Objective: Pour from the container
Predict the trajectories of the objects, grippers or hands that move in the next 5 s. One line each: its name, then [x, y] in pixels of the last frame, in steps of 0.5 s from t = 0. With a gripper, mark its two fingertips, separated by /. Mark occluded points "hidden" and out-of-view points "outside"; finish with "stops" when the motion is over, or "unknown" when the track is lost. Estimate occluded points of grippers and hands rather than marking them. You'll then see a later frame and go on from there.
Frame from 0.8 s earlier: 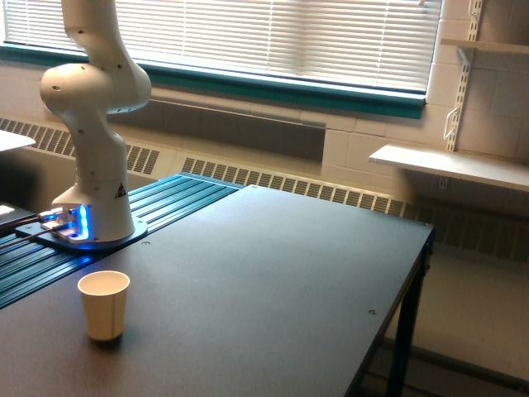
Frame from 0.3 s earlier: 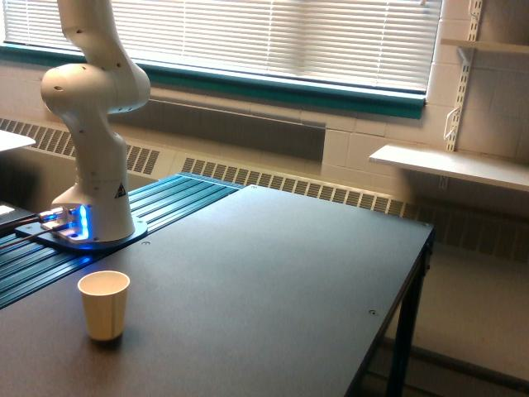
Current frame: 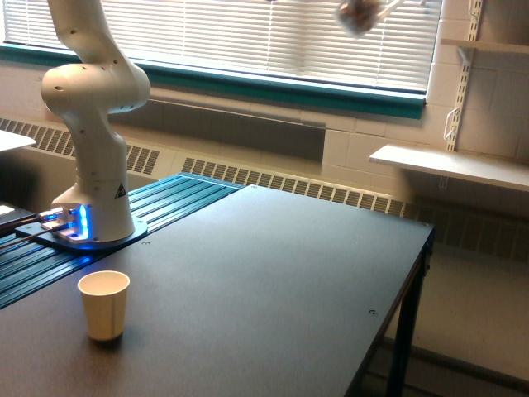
clear plastic cup: [369, 6] [289, 31] [205, 88] [146, 139] [110, 161] [84, 188] [81, 212] [85, 222] [89, 232] [94, 237] [97, 241]
wrapped candies: [358, 14] [271, 47] [191, 96] [136, 150] [99, 169] [75, 191] [74, 212] [80, 222] [85, 232] [92, 244] [100, 261]
gripper: outside [292, 32]/[293, 34] [207, 84]/[210, 85] [145, 144]/[148, 144] [96, 156]/[101, 156] [76, 188]/[81, 188] [75, 208]/[79, 208] [78, 220]/[83, 219] [84, 228]/[89, 228] [90, 234]/[94, 233] [88, 237]/[93, 236]

